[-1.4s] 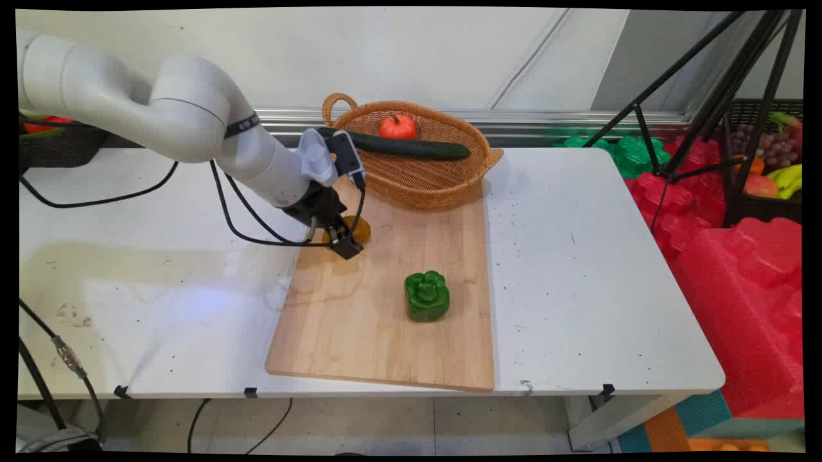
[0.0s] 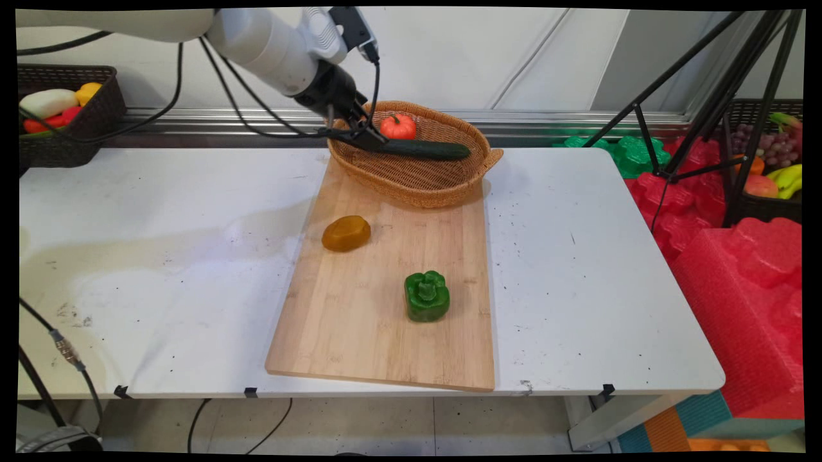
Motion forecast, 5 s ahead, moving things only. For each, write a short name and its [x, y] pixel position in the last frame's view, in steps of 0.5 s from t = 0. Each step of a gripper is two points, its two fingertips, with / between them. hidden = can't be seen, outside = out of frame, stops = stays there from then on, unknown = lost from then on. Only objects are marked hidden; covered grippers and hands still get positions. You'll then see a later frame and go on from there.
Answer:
dark green cucumber: [398, 146] [398, 146] [398, 146] [398, 146] [398, 146] [397, 135] [394, 123] [380, 135] [364, 179] [359, 218] [366, 241]
robot gripper: [378, 146]/[383, 140] [388, 145]/[389, 131] [398, 159]/[394, 139] [403, 167]/[396, 143] [403, 163]/[398, 143] [404, 148]/[399, 134] [405, 137]/[397, 122] [395, 149]/[386, 133] [383, 191]/[374, 174] [380, 230]/[371, 211] [387, 252]/[379, 232]

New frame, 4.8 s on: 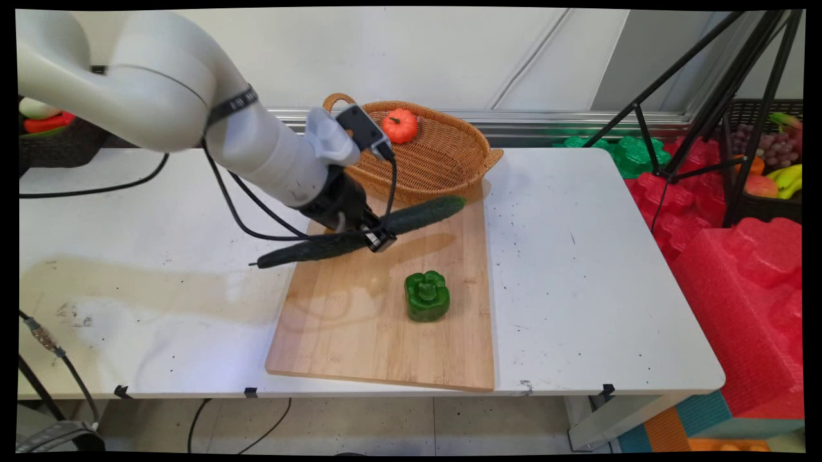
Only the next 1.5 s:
dark green cucumber: [362, 236] [373, 247] [383, 258] [390, 266]
robot gripper: [383, 248]/[375, 227] [393, 257]/[385, 238] [403, 267]/[394, 249] [410, 273]/[401, 257]

